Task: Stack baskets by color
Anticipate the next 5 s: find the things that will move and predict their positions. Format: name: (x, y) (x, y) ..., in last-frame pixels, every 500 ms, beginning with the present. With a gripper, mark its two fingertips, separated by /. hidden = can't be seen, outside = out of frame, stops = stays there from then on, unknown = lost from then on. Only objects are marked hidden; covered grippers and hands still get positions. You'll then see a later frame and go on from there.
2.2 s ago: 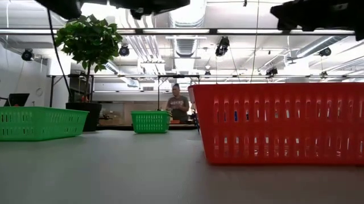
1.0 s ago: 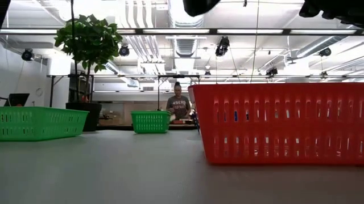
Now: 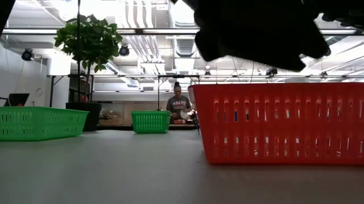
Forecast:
red slotted plastic basket: (282, 124) (282, 124) (278, 91) (85, 54) (34, 53) (18, 62) (5, 71) (4, 81) (3, 91) (3, 99) (3, 99)
robot's left gripper: (309, 70)/(327, 57) (305, 120)/(316, 118) (295, 71)/(295, 71) outside outside outside outside outside outside (63, 43)/(62, 41) (64, 82)/(71, 83)
robot's right gripper: (295, 15)/(294, 16) (295, 16)/(294, 16) (295, 18)/(294, 18) (293, 20)/(292, 20) (293, 21)/(292, 21) (293, 21)/(292, 21) (293, 22)/(292, 22) (293, 22)/(292, 22) (297, 21)/(295, 21) (304, 24)/(302, 24) (297, 27)/(295, 28)

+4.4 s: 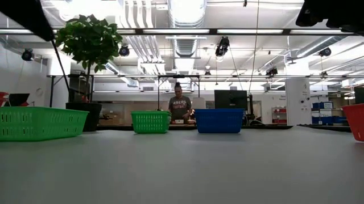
green slotted plastic basket: (40, 124) (40, 124) (40, 124) (40, 124) (40, 124) (45, 120) (102, 93) (160, 65) (155, 95) (152, 102) (151, 106)
robot's left gripper: (47, 41)/(45, 36) (70, 72)/(76, 73) (59, 103)/(66, 103) (40, 89)/(31, 87) (29, 102)/(19, 102) (19, 112)/(18, 112) (92, 57)/(92, 57) (161, 50)/(161, 50) (159, 88)/(159, 88) (157, 93)/(157, 93) (157, 97)/(157, 97)
robot's right gripper: (304, 23)/(302, 23) (298, 27)/(296, 27) (290, 31)/(289, 31) (287, 29)/(286, 29) (287, 26)/(287, 26) (287, 28)/(286, 28) (287, 30)/(286, 31) (287, 38)/(286, 38) (287, 41)/(286, 41) stops

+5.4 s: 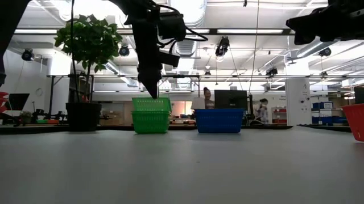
green slotted plastic basket: (151, 109) (151, 116) (151, 120) stops
robot's left gripper: (156, 96)/(156, 98) (165, 86)/(165, 88) (193, 47)/(193, 47) (177, 18)/(178, 17) (171, 14)/(172, 13) (171, 12)/(172, 12) (171, 9)/(171, 8) outside outside outside outside
robot's right gripper: (286, 48)/(285, 49) (288, 62)/(287, 63) (287, 60)/(286, 60) (290, 33)/(288, 34) (351, 72)/(349, 74) outside outside (337, 96)/(332, 97) outside outside outside

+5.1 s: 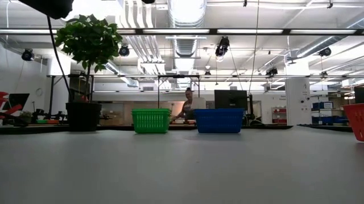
red slotted plastic basket: (356, 121) (356, 121) (351, 113) (325, 74) (307, 49) (303, 51) (282, 55) (259, 59) (250, 60) (221, 55) (174, 47)
robot's left gripper: outside outside outside outside outside outside (268, 0)/outside (260, 42)/(263, 31) (259, 43)/(259, 43) (257, 45)/(257, 45) (212, 62)/(212, 62)
robot's right gripper: outside outside outside outside outside outside outside (315, 82)/(315, 82) (299, 81)/(276, 79) (285, 23)/(262, 24) outside

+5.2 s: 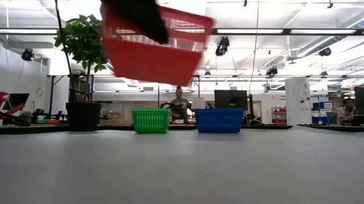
red slotted plastic basket: (3, 99) (3, 99) (3, 99) (3, 99) (3, 99) (3, 99) (3, 99) (4, 102) (11, 113) stops
red slotted plastic basket: (156, 44) (51, 42) (16, 50) (17, 57) (19, 67) (19, 71) (11, 58) (4, 47) (11, 69) (10, 70) (10, 83)
red slotted plastic basket: (2, 107) (2, 107) (2, 107) (2, 107) (2, 107) (2, 107) (2, 106) (3, 109) (10, 122) stops
robot's left gripper: (172, 42)/(172, 42) (5, 16)/(5, 16) outside outside outside outside outside outside outside outside outside
robot's right gripper: outside outside outside (266, 15)/(262, 14) (267, 19)/(264, 18) (267, 20)/(264, 20) (266, 18)/(263, 18) (264, 22)/(261, 21) (265, 23)/(262, 22) (264, 27)/(261, 27) (264, 27)/(261, 27)

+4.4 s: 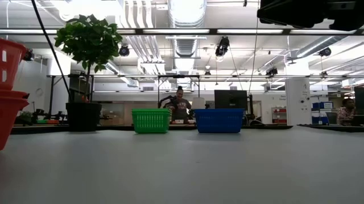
red slotted plastic basket: (10, 67) (10, 80) (10, 93) (11, 107) stops
robot's left gripper: outside outside outside (92, 17)/(92, 17) (149, 30)/(149, 30) (106, 42)/(106, 42) (86, 49)/(86, 49) (84, 51)/(84, 51) (85, 53)/(85, 53) (88, 57)/(88, 57) (89, 62)/(89, 62)
robot's right gripper: (264, 27)/(261, 26) (263, 27)/(261, 27) (264, 29)/(261, 28) (267, 35)/(264, 35) (256, 66)/(254, 65) (265, 70)/(263, 69) (271, 76)/(270, 76) (279, 73)/(277, 73) (286, 71)/(285, 71) (283, 80)/(282, 80) (283, 80)/(282, 81)

